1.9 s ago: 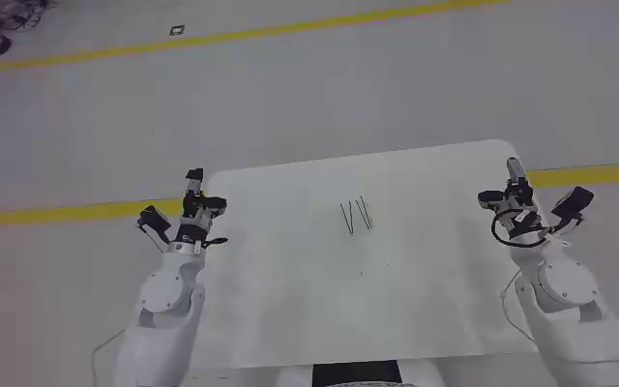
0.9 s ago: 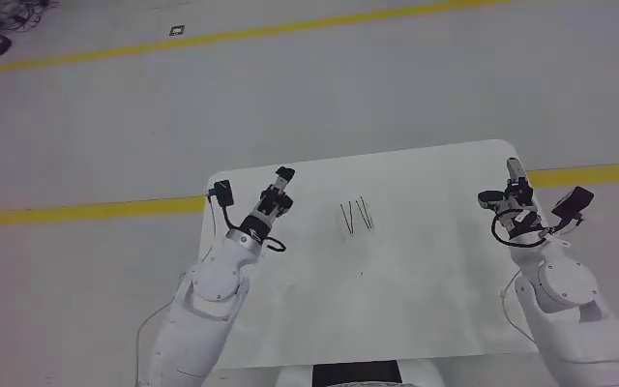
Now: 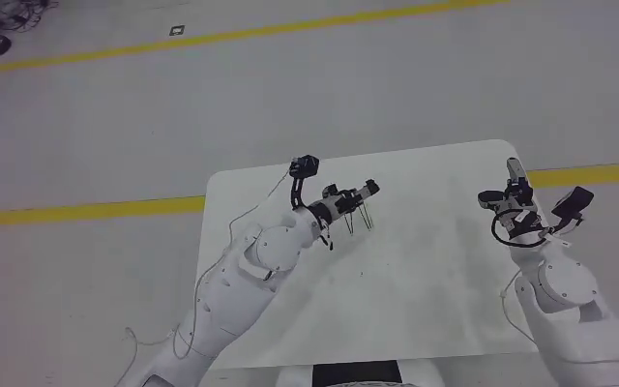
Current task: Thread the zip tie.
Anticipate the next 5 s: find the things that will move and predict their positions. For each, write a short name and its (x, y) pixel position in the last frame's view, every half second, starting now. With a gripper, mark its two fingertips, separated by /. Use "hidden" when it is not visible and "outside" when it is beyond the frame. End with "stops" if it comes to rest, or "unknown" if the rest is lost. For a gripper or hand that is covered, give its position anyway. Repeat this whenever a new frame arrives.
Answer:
left gripper: (375, 185)/(332, 190) (380, 202)/(335, 203) (386, 219)/(337, 216) (390, 225)/(341, 221) (393, 223)/(345, 220) (394, 221)/(348, 219) (388, 223)/(344, 220) (382, 224)/(340, 220) (379, 223)/(339, 219) (375, 222)/(337, 219) (372, 221)/(335, 219)

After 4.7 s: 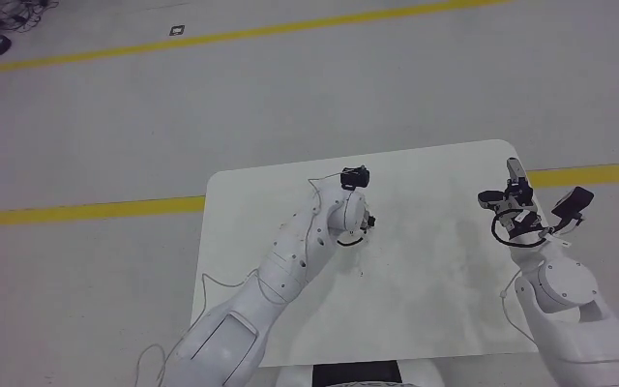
left gripper: (373, 222)/(336, 219) (371, 221)/(335, 219) (367, 220)/(335, 219) (363, 219)/(336, 218) (361, 219)/(340, 218) (358, 219)/(343, 218) (356, 218)/(345, 218) (354, 218)/(346, 218) stops

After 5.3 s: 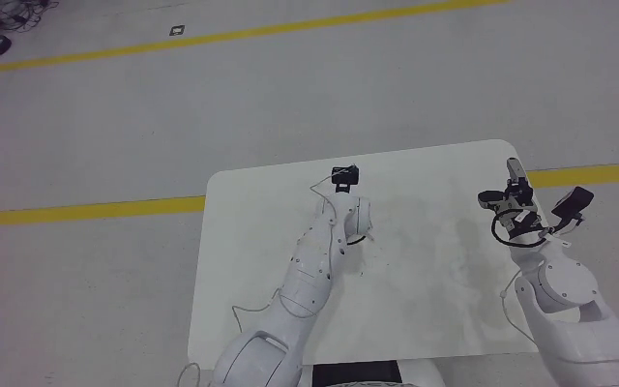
black zip tie: hidden hidden (365, 228) (370, 235) (369, 243) (368, 250) (367, 257) (369, 264) (364, 265) (360, 260) (351, 249)
left gripper: (349, 216)/(345, 216) (356, 221)/(352, 222) (366, 228)/(364, 230) (371, 234)/(369, 237) (370, 242)/(368, 245) (369, 249)/(367, 252) (368, 256)/(366, 259) (369, 264)/(368, 267) (365, 266)/(363, 269) (362, 261)/(359, 264) (353, 250)/(351, 252)
right gripper: (512, 160)/(482, 199) (512, 160)/(482, 199) (512, 160)/(482, 199) (499, 164)/(472, 202) (468, 173)/(447, 209) (439, 185)/(424, 217) (417, 204)/(408, 230) (399, 221)/(394, 237) (387, 226)/(383, 239) (379, 232)/(379, 243) (380, 226)/(384, 238)

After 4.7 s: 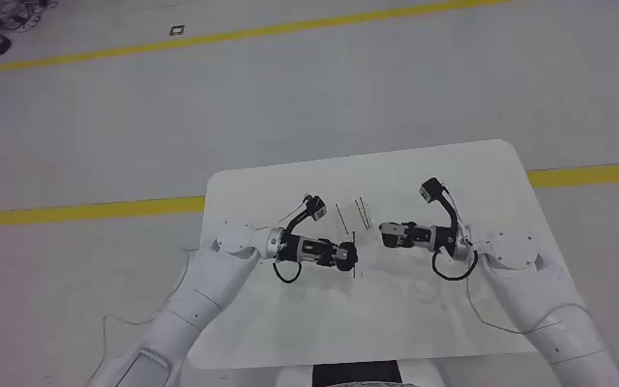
black zip tie: (354, 254) (349, 245) (338, 241) stops
left gripper: (356, 255)/(353, 257) (351, 247)/(349, 249) (339, 242)/(338, 245) stops
right gripper: (381, 227)/(384, 239) (380, 225)/(384, 237) (380, 225)/(384, 237) (364, 222)/(380, 227) (354, 219)/(375, 221) (345, 219)/(364, 218) (338, 220)/(357, 217) (335, 221)/(353, 218) (331, 221)/(350, 218) (333, 224)/(349, 221) (338, 225)/(349, 221)

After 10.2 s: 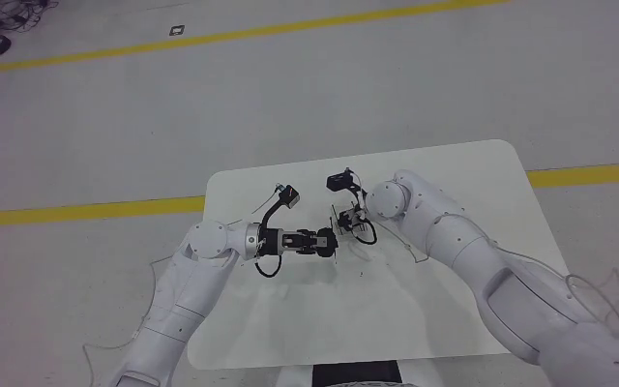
black zip tie: (334, 240) (334, 240) (334, 240) (334, 240) (334, 240) (334, 240) (331, 243) (325, 249) (326, 251) (328, 254) (326, 257)
black zip tie: (338, 220) (337, 220) (337, 220) (337, 211) (338, 199) (344, 199) stops
left gripper: (336, 242)/(334, 244) (336, 242)/(334, 244) (336, 242)/(334, 244) (336, 242)/(334, 244) (336, 242)/(334, 244) (336, 242)/(334, 244) (333, 245)/(331, 247) (327, 251)/(325, 254) (327, 253)/(325, 256) (330, 255)/(328, 258) (328, 258)/(326, 261)
right gripper: (338, 223)/(341, 221) (337, 222)/(341, 221) (337, 221)/(340, 221) (336, 213)/(339, 213) (337, 203)/(340, 202) stops

